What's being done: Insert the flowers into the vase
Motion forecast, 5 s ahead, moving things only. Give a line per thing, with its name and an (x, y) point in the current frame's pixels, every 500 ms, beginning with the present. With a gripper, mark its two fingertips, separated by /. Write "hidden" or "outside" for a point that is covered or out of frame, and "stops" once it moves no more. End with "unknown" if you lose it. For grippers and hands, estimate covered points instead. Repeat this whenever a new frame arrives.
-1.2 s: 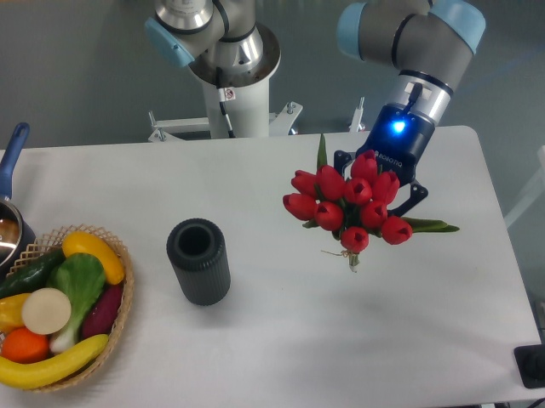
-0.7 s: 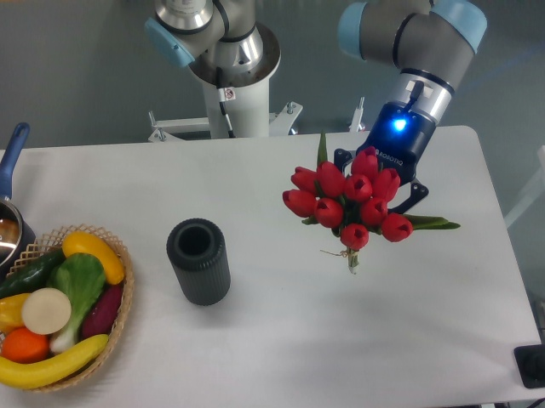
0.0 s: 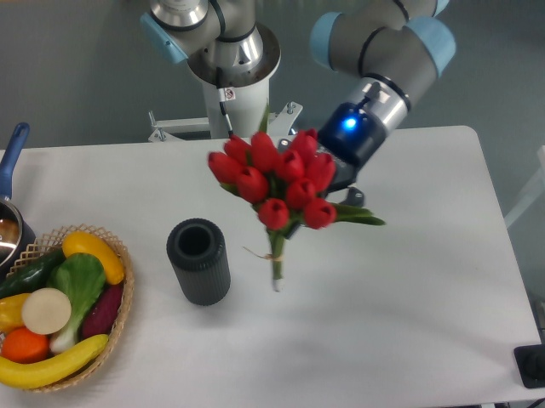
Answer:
red tulip bouquet: (279, 189) (219, 145) (187, 117) (186, 129) (186, 150) (186, 174) (188, 189) (194, 206) (189, 216) (183, 226) (180, 232)
gripper: (290, 239)/(268, 222) (232, 202)/(211, 183) (197, 168)/(177, 150) (196, 178)/(176, 159) (193, 191)/(175, 172) (196, 213)/(179, 194) (198, 222)/(182, 204) (204, 234)/(189, 217) (200, 241)/(185, 223) (202, 249)/(181, 224) (205, 252)/(179, 220)

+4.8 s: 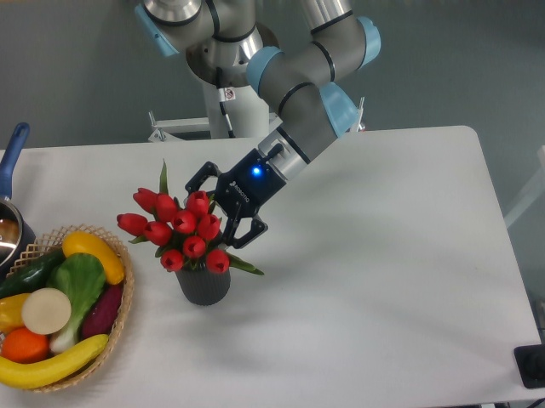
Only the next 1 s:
gripper: (205, 252)/(179, 220) (216, 251)/(182, 211) (267, 226)/(228, 196)

